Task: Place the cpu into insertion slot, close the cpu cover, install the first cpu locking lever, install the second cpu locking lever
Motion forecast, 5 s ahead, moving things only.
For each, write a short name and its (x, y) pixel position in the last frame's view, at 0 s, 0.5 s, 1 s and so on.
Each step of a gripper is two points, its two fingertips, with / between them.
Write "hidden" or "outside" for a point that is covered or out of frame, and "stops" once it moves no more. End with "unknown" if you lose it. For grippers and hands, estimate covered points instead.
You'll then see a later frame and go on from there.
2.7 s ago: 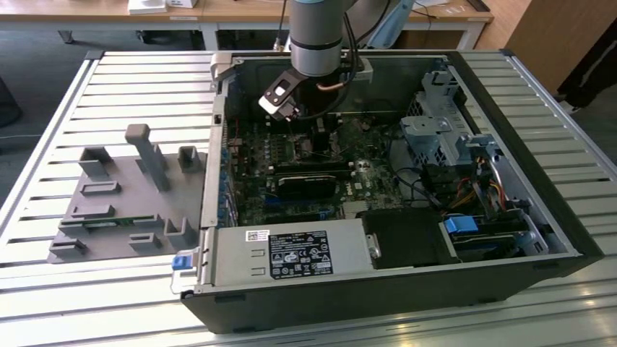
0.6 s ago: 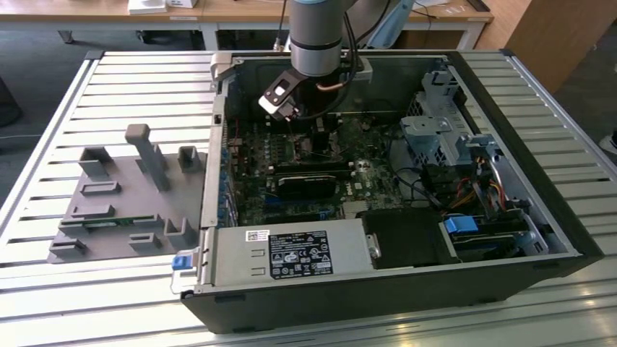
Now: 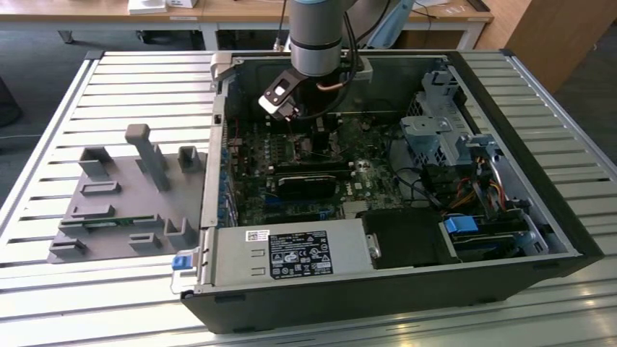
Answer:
gripper: (315, 169)/(312, 149) (315, 167)/(312, 148) (316, 164)/(312, 146) (315, 160)/(313, 150) (315, 157)/(314, 155) (314, 156)/(314, 156) stops

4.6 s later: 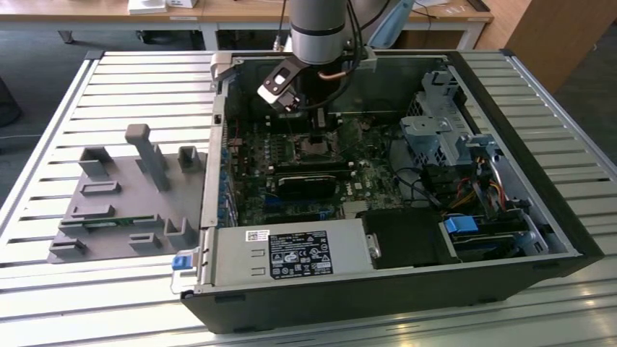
gripper: (315, 154)/(315, 153) (315, 151)/(315, 151) (315, 148)/(315, 148) (316, 145)/(316, 145) (316, 146)/(316, 146) (317, 150)/(317, 149) (317, 151)/(317, 151) (317, 145)/(317, 145) (321, 143)/(321, 142) (326, 142)/(326, 142) (330, 142)/(330, 142)

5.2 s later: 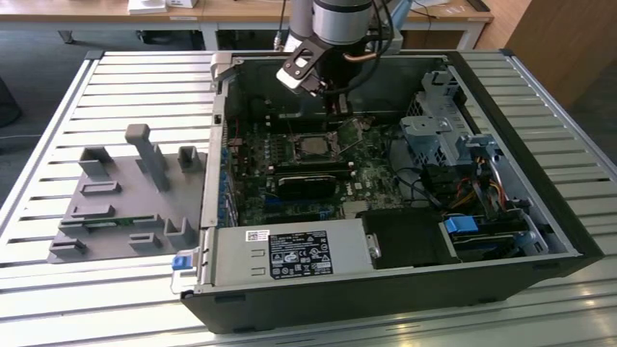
gripper: (331, 142)/(331, 142) (337, 142)/(337, 141) (341, 141)/(341, 141) (344, 140)/(344, 139) (347, 138)/(347, 137) (350, 137)/(350, 137) (353, 137)/(353, 137) (357, 137)/(357, 136) (360, 136)/(360, 136) (363, 136)/(363, 136) (367, 136)/(367, 136)

